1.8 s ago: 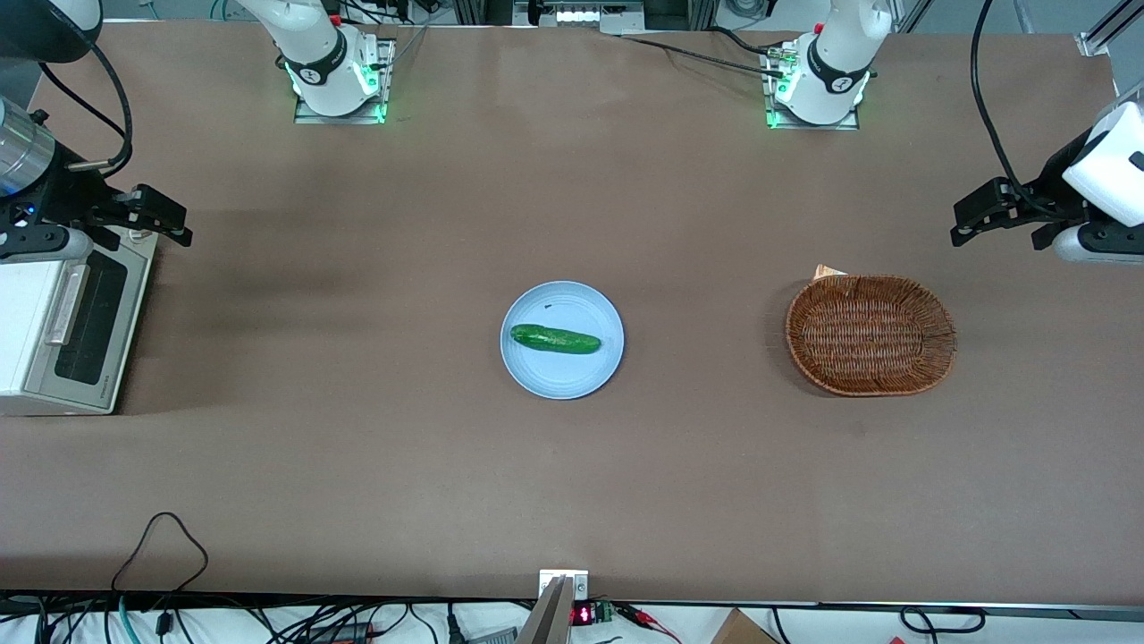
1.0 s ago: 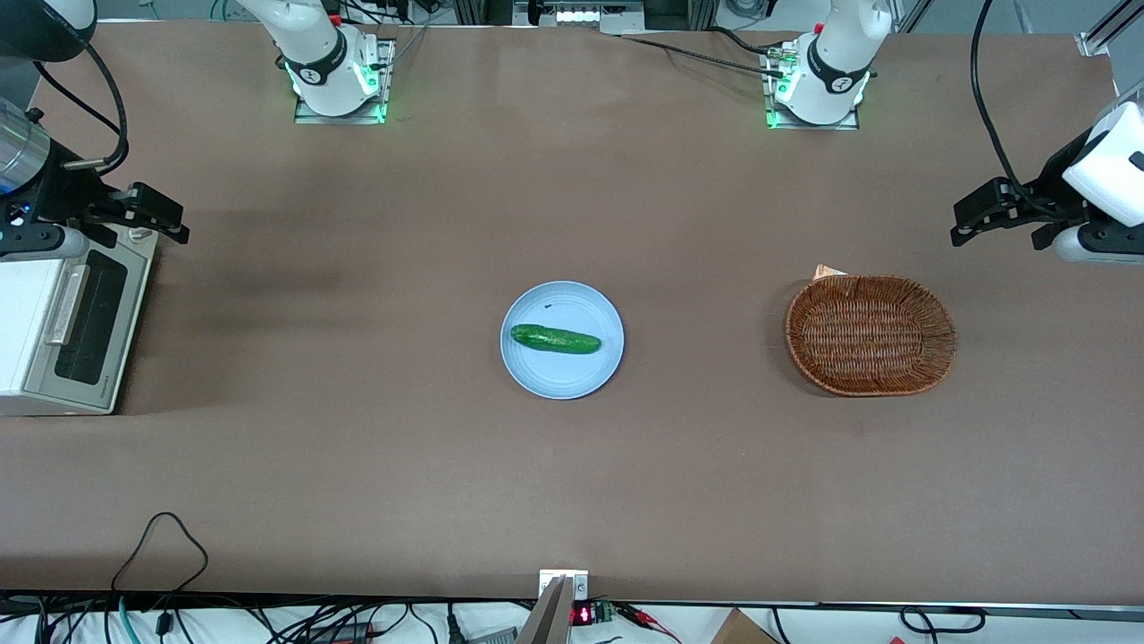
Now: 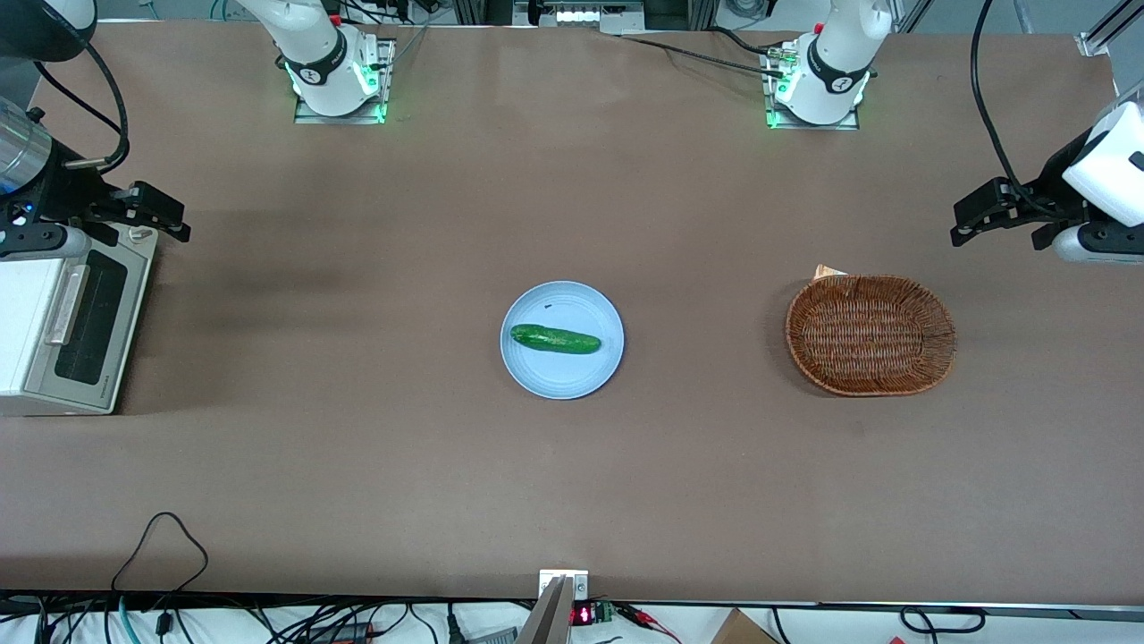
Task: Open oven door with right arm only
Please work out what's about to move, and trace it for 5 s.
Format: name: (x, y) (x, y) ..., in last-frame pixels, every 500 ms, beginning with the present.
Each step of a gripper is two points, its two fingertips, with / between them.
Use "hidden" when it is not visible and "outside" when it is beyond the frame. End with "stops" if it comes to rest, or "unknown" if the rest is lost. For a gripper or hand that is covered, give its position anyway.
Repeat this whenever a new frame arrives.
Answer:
left gripper: (188, 241)/(191, 227) (179, 237)/(182, 223) (170, 233)/(173, 220) (158, 224)/(162, 211) (137, 224)/(140, 213) (93, 274)/(96, 263) (74, 291)/(77, 280) (58, 306)/(61, 293) (60, 307)/(64, 294) stops

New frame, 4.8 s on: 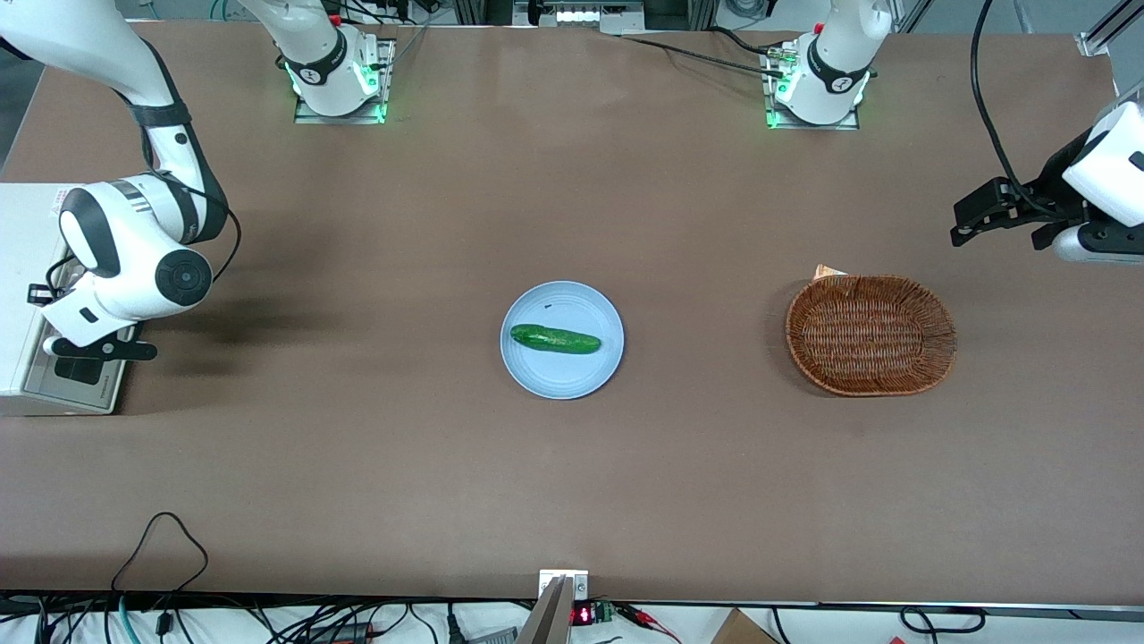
toaster oven door: (88, 324) (94, 323) (101, 322) (121, 323) (152, 329) (166, 332) stops
left gripper: (64, 308)/(68, 295) (78, 308)/(82, 295) (92, 308)/(96, 295) (133, 312)/(137, 299) (191, 325)/(195, 313) (213, 334)/(217, 321) (220, 339)/(224, 326) (235, 341)/(239, 329) (253, 343)/(256, 330) (255, 348)/(259, 335) (237, 358)/(242, 344)

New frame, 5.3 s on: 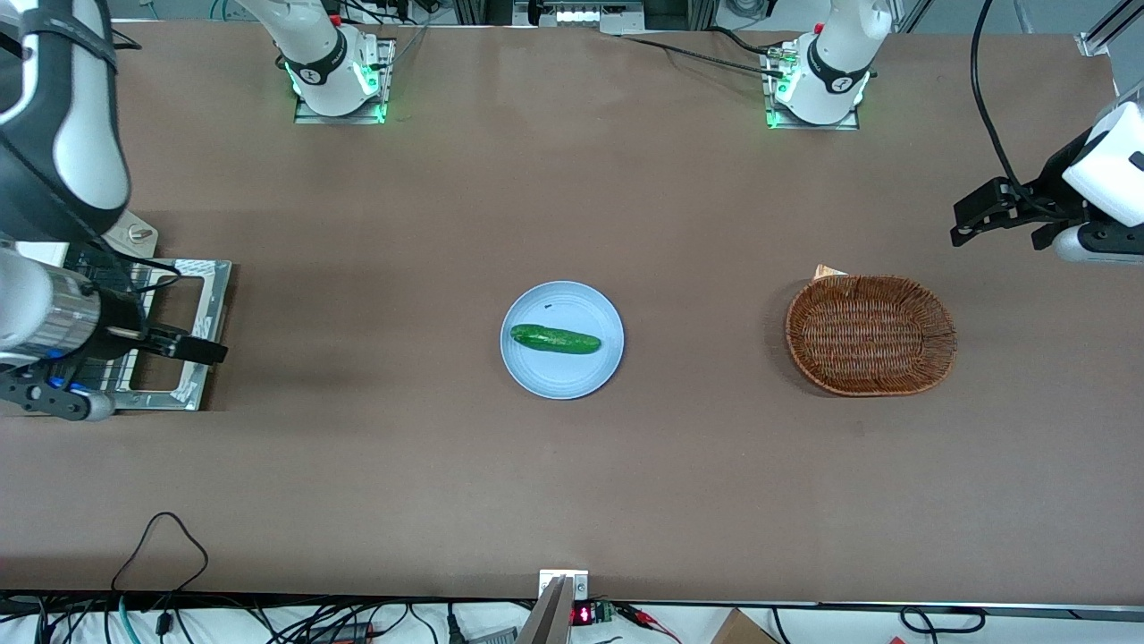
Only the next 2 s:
left gripper: (222, 363)/(227, 349) (202, 301)/(207, 286) (200, 232)/(206, 220) (213, 238)/(217, 224) (222, 241)/(225, 227)

